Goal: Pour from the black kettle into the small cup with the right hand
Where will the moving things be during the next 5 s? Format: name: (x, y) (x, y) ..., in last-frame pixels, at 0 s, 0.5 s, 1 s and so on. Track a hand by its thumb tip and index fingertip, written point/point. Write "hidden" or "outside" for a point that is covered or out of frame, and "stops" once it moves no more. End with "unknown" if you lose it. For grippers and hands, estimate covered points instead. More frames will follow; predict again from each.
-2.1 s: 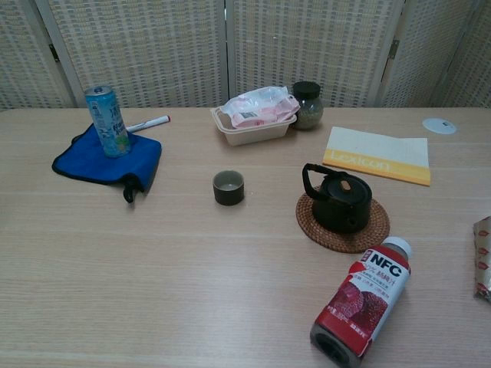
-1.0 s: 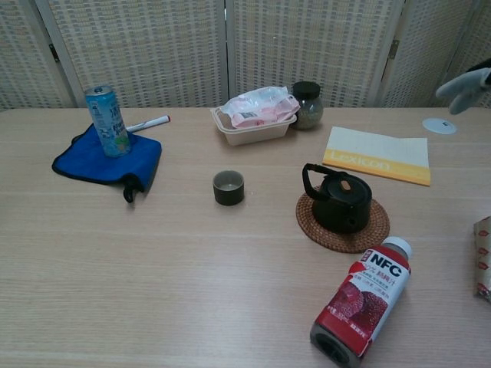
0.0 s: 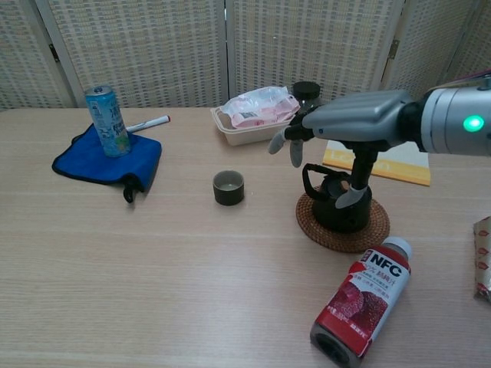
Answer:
black kettle: (340, 200) (340, 200) (342, 199) (345, 199) (348, 199) (348, 200) (349, 202) (350, 207) (351, 212) (351, 212) (346, 208)
five-fingered robot hand: (338, 205)/(272, 151) (327, 215)/(267, 170) (331, 213)/(275, 173) (364, 207)/(306, 164) (400, 198)/(340, 151) (409, 187)/(353, 143) (415, 195)/(360, 153) (421, 212)/(360, 166) (425, 217)/(360, 166) (411, 222)/(347, 170) (387, 225)/(325, 172)

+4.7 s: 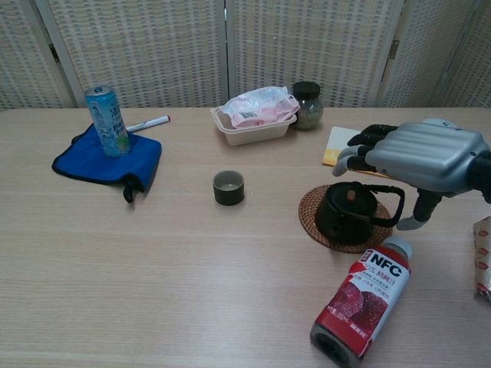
black kettle: (351, 212) (342, 205) (331, 193) (331, 193) (331, 193) (331, 193) (331, 193) (331, 193) (331, 193) (334, 194) (336, 195)
round woven coaster: (345, 219) (339, 212) (328, 200) stops
five-fingered robot hand: (399, 226)/(336, 174) (379, 225)/(317, 171) (360, 208)/(308, 153) (384, 209)/(331, 159) (382, 215)/(342, 173) (360, 217)/(347, 181) (345, 222)/(348, 188) (348, 231)/(352, 194) (354, 240)/(359, 204) (358, 245)/(364, 214) (354, 240)/(368, 214)

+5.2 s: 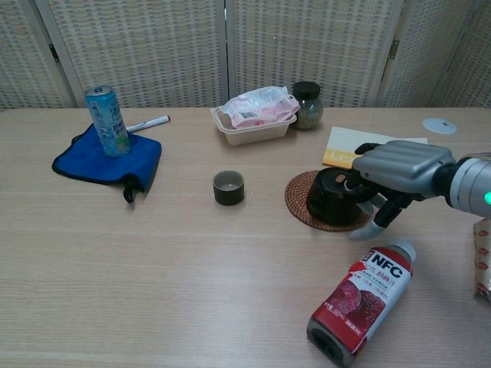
black kettle: (338, 195) (337, 193) (344, 197) (338, 184) (346, 180) (347, 171) (309, 147) (282, 142) (262, 141) (254, 140) (255, 138)
five-fingered robot hand: (351, 236)/(370, 212) (329, 215)/(355, 189) (317, 194)/(349, 170) (313, 177)/(345, 155) (318, 156)/(350, 147) (321, 145)/(342, 143) (278, 124)/(298, 120) (246, 128)/(266, 119) (224, 136)/(242, 128) (215, 138)/(235, 129) (216, 137)/(234, 128)

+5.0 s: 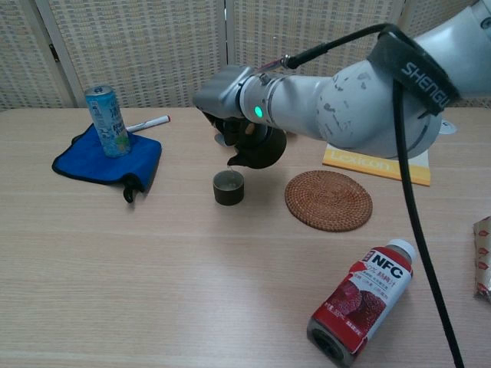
black kettle: (255, 138) (255, 134) (258, 132) (257, 130) (255, 129) (252, 127) (249, 126) (250, 131) (259, 135) (295, 129) (332, 140)
five-fingered robot hand: (216, 137)/(234, 128) (216, 135)/(235, 126) (219, 133)/(236, 124) (219, 132)/(236, 123) (217, 134)/(234, 123) (216, 134)/(232, 123) (215, 134)/(230, 122) (213, 137)/(231, 127) (218, 133)/(237, 125) (258, 116)/(277, 108) (298, 125)/(315, 116)

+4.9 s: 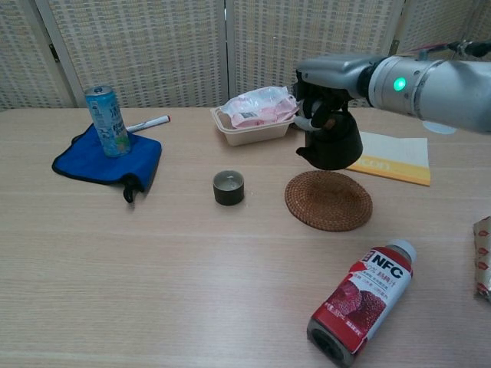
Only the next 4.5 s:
black kettle: (331, 135) (335, 161) (335, 171) (335, 174) (322, 181) stops
round woven coaster: (328, 200) (328, 200) (328, 200) (328, 200) (319, 204) stops
five-fingered robot hand: (295, 120)/(313, 111) (307, 145)/(325, 135) (307, 160)/(323, 149) (306, 165)/(324, 153) (302, 176)/(323, 151) (304, 182)/(321, 156) (304, 183)/(295, 153) (325, 143)/(295, 70) (476, 114)/(454, 10) outside

